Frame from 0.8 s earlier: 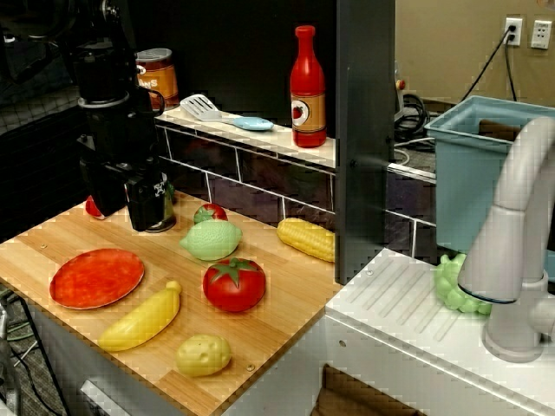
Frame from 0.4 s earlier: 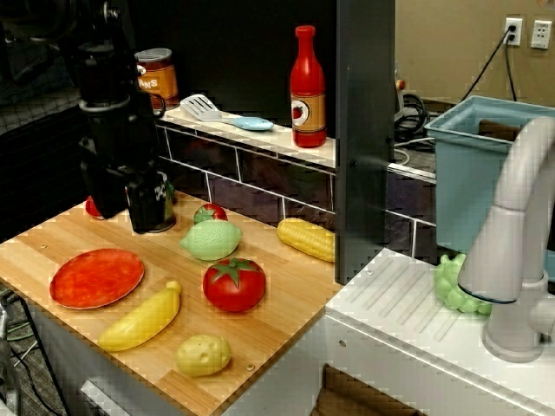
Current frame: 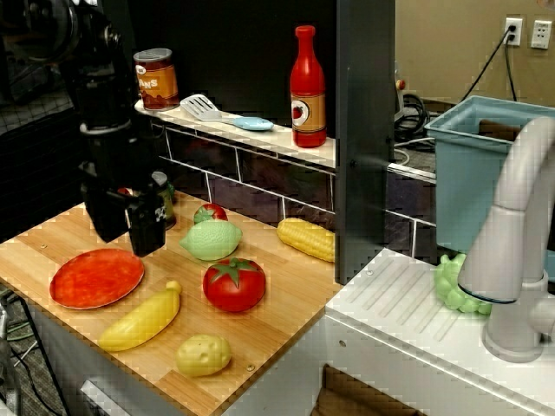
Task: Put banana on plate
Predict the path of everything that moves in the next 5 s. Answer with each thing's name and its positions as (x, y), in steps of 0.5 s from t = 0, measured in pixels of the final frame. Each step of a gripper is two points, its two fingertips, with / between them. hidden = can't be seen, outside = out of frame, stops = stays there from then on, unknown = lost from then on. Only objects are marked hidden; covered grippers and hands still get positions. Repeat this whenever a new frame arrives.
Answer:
yellow toy banana: (142, 319) (142, 319) (142, 319) (140, 319) (137, 310) (114, 272) (73, 227) (75, 245) (79, 262) (83, 279) (83, 283)
black robot gripper: (109, 239)/(143, 255) (110, 280)/(145, 297) (116, 305)/(151, 324) (120, 317)/(155, 337) (120, 311)/(153, 331) (98, 273)/(130, 293) (57, 228)/(86, 244) (60, 247)/(87, 264) (62, 266)/(91, 283) (65, 284)/(94, 303) (66, 288)/(95, 307)

